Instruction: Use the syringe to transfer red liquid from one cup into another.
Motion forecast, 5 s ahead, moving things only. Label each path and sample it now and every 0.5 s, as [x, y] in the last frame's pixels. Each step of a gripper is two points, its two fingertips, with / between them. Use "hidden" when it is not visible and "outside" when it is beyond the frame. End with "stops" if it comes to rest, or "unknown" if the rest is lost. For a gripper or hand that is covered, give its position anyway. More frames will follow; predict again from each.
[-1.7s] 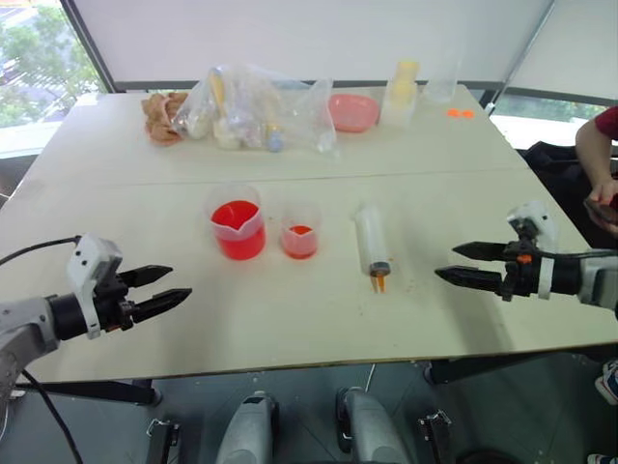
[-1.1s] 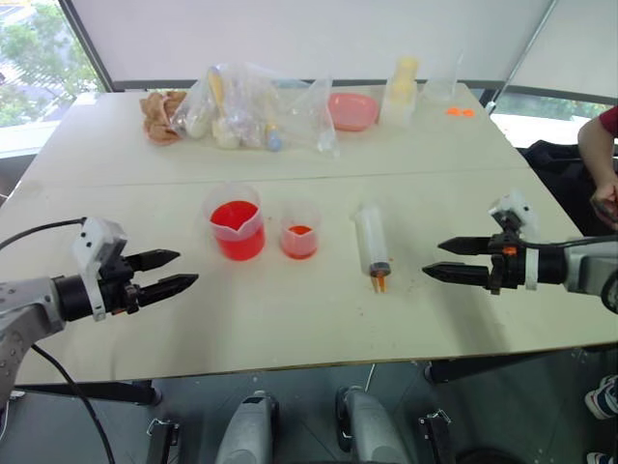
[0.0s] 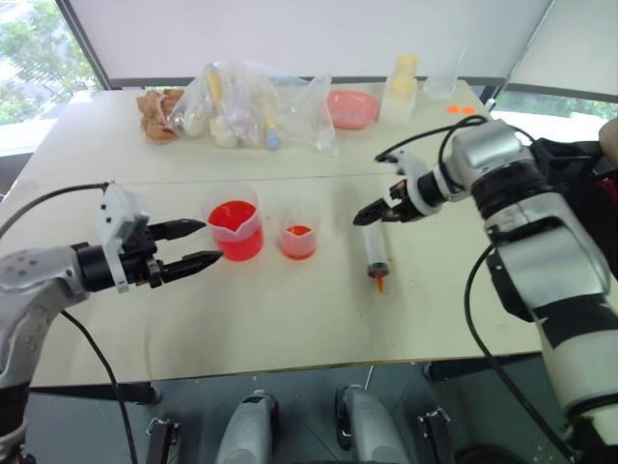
clear syringe with orange tip: [373, 244] [373, 242] [340, 194] [257, 74] [218, 77] [216, 121] [213, 165] [214, 169] [217, 173] [219, 171] [218, 164]
left gripper: [207, 224]/[223, 253] [205, 227]/[225, 255] [186, 218]/[208, 244] [139, 189]/[162, 213] [133, 151]/[158, 176] [152, 120]/[178, 147] [171, 88]/[197, 118] [180, 88]/[201, 121] [196, 106]/[203, 127] [205, 109]/[205, 122] [203, 96]/[202, 111]
right gripper: [352, 223]/[359, 213] [353, 229]/[359, 219] [319, 178]/[332, 171] [232, 41]/[266, 40] [191, 43]/[231, 45] [189, 99]/[225, 91] [186, 156]/[218, 138] [189, 162]/[219, 144] [194, 168]/[223, 151] [197, 165]/[226, 149] [198, 159]/[227, 144]

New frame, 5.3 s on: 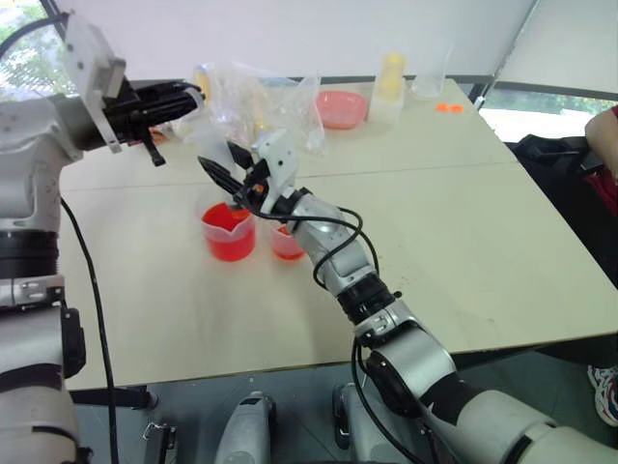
clear syringe with orange tip: [217, 159] [201, 179] [198, 90] [289, 99] [274, 141] [276, 149] [281, 150] [282, 142] [287, 122] [302, 96] [383, 182]
left gripper: [200, 88]/[199, 102] [151, 79]/[177, 123] [138, 142]/[166, 173] [160, 112]/[189, 140] [219, 41]/[247, 79] [248, 44]/[275, 83] [275, 69]/[279, 86] [265, 82]/[270, 98] [249, 86]/[261, 106] [232, 113]/[248, 135] [269, 213]/[282, 241]
right gripper: [198, 157]/[227, 141] [180, 175]/[207, 156] [174, 84]/[212, 70] [268, 83]/[308, 85] [254, 130]/[288, 125] [258, 139]/[292, 133] [263, 140]/[295, 133] [262, 131]/[296, 124] [266, 110]/[303, 102] [284, 76]/[321, 77] [365, 169]/[373, 164]

